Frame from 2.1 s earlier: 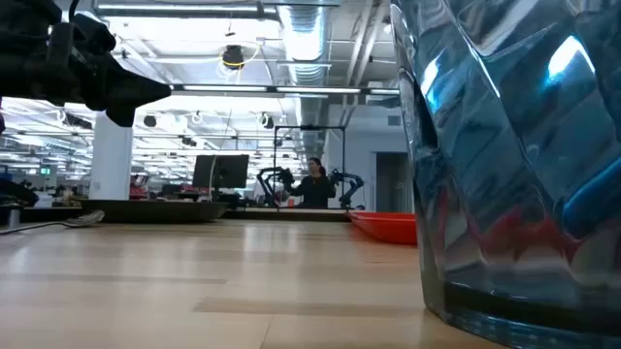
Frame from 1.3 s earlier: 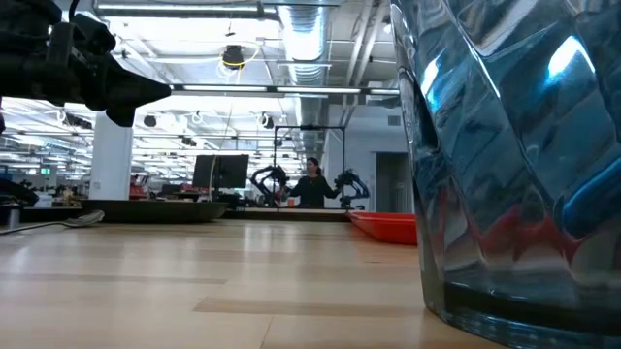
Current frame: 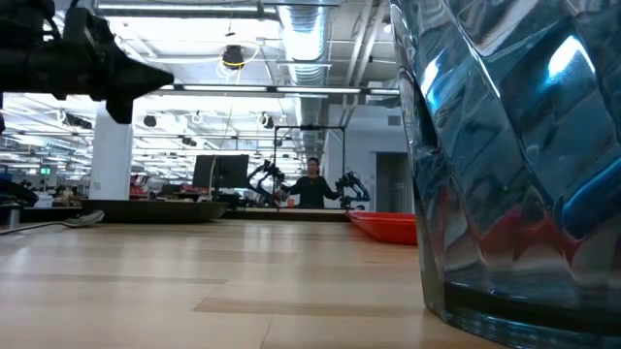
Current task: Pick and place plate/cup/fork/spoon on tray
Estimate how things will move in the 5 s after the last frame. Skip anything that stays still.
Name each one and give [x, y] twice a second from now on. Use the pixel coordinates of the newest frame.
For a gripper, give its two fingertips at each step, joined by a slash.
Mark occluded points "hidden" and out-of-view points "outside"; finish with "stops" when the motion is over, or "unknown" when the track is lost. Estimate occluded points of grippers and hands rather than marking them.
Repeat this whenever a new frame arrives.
red plastic tray: [466, 230] [466, 230] [466, 230] [466, 230] [466, 230] [466, 230] [466, 230] [466, 230] [456, 230] [437, 226] [419, 216]
robot's left gripper: [173, 77]/[173, 77] [198, 66]/[198, 66] [264, 106]/[264, 106] [332, 134]/[332, 134] [375, 152]/[376, 151] [359, 163]/[365, 159] [344, 189]/[356, 184] [348, 220]/[365, 214] [352, 222]/[360, 220] [343, 219]/[346, 218] [342, 192]/[345, 191]

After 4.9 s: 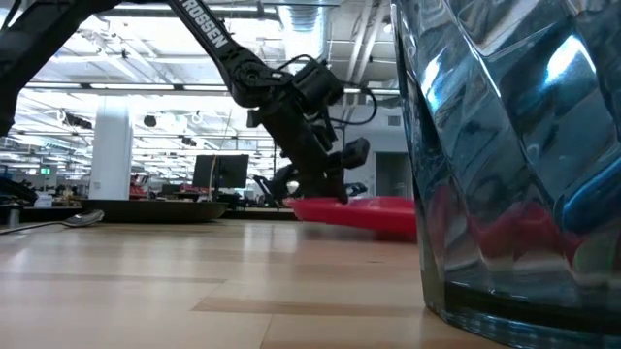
red plastic tray: [427, 217] [387, 209] [338, 204] [325, 206] [328, 219] [329, 220] [323, 223] [313, 227] [306, 231] [311, 232] [315, 231]
robot's left gripper: [344, 200]/[347, 200] [316, 162]/[318, 162] [308, 167]/[309, 167] [320, 162]/[320, 162] [330, 190]/[330, 190] [326, 193]/[326, 193] [319, 201]/[319, 201] [307, 211]/[307, 211] [310, 212]/[310, 211] stops

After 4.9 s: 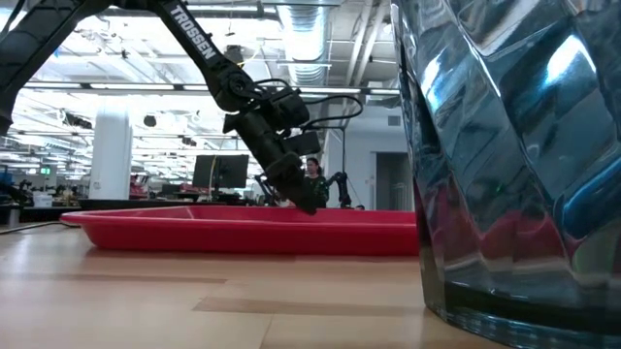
red plastic tray: [315, 231] [315, 232] [315, 233] [315, 233] [315, 233] [315, 233] [315, 233] [315, 233] [325, 232] [332, 232] [326, 232]
robot's left gripper: [313, 212]/[313, 212] [312, 213]/[312, 213] [314, 212]/[314, 212] [324, 164]/[323, 164] [285, 136]/[285, 136] [257, 137]/[257, 137] [252, 147]/[252, 147] [237, 171]/[237, 171] [221, 198]/[221, 198] [205, 219]/[205, 219] [202, 220]/[202, 220]
robot's right gripper: [485, 108]/[483, 109] [485, 108]/[483, 109] [485, 108]/[483, 109] [485, 108]/[483, 109] [484, 107]/[483, 109] [481, 88]/[480, 90] [463, 163]/[463, 163] [457, 213]/[457, 213] [484, 235]/[484, 235] [492, 231]/[492, 231] [510, 234]/[510, 234]

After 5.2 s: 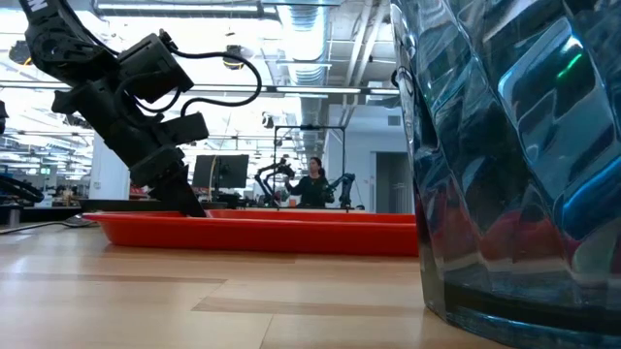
metal fork: [50, 223] [50, 223] [50, 223] [50, 223] [50, 223] [50, 223] [50, 223] [50, 223] [50, 223] [52, 224] [133, 174]
robot's left gripper: [201, 220]/[201, 220] [200, 220]/[200, 220] [190, 205]/[190, 205] [180, 176]/[180, 176] [174, 181]/[175, 179] [132, 160]/[136, 157] [50, 178]/[59, 177] [45, 201]/[65, 201] [40, 231]/[59, 231] [53, 228]/[54, 228] [155, 170]/[155, 170]
robot's right gripper: [510, 234]/[510, 234] [504, 233]/[505, 233] [499, 233]/[499, 232] [462, 201]/[462, 201] [384, 147]/[384, 147] [377, 135]/[377, 135] [378, 132]/[378, 133] [378, 130]/[378, 131] [377, 126]/[377, 127] [377, 127]/[376, 127] [372, 121]/[371, 122]

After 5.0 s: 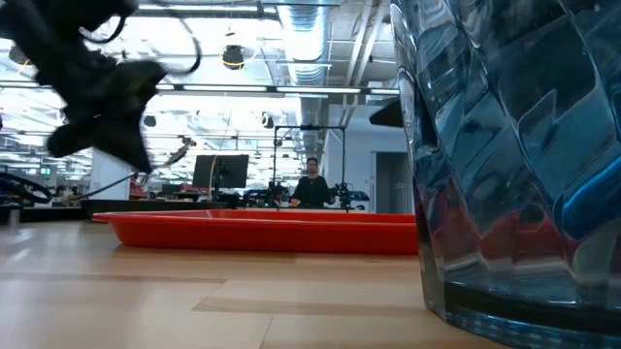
metal fork: [133, 174] [177, 170] [221, 167] [265, 164] [269, 162] [273, 161] hidden hidden hidden hidden hidden
robot's left gripper: [155, 170]/[155, 170] [247, 159]/[247, 159] [273, 158]/[273, 158] [276, 156]/[276, 156] [286, 143]/[286, 143] [286, 144]/[286, 143] [276, 147]/[284, 138] [272, 148]/[274, 143] stops
robot's right gripper: [372, 121]/[371, 122] [316, 108]/[319, 116] [285, 124]/[296, 140] [287, 131]/[292, 138] [288, 131]/[292, 139] [294, 124]/[295, 125] [323, 132]/[323, 134] [428, 174]/[427, 175] [441, 183]/[441, 183] [446, 191]/[446, 192] [450, 206]/[450, 206]

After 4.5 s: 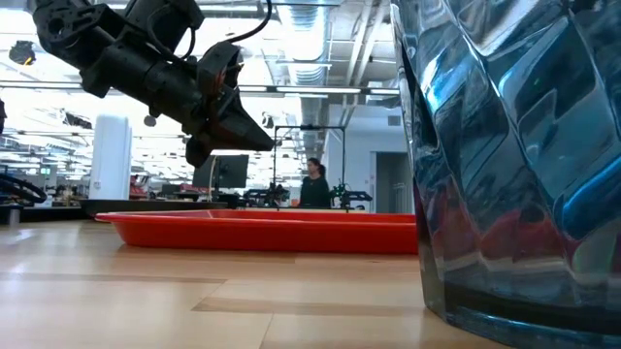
red plastic tray: [329, 232] [329, 232] [330, 232] [332, 232] [340, 231] [343, 231] [343, 231] [343, 231] [333, 231] [325, 231] [323, 231]
robot's left gripper: [272, 147]/[273, 146] [272, 147]/[272, 147] [271, 148]/[271, 148] [271, 148]/[271, 148] [271, 148]/[271, 148] [248, 168]/[248, 168] [168, 195]/[168, 195] [158, 222]/[158, 222] [161, 221]/[161, 221] [157, 223]/[157, 223] [151, 224]/[151, 224]
robot's right gripper: [446, 191]/[446, 192] [450, 206]/[450, 206] [453, 238]/[452, 238] [451, 238]/[450, 239] [445, 222]/[444, 225] [496, 213]/[496, 213] [527, 214]/[527, 214] [552, 227]/[553, 227] [556, 244]/[557, 244] stops

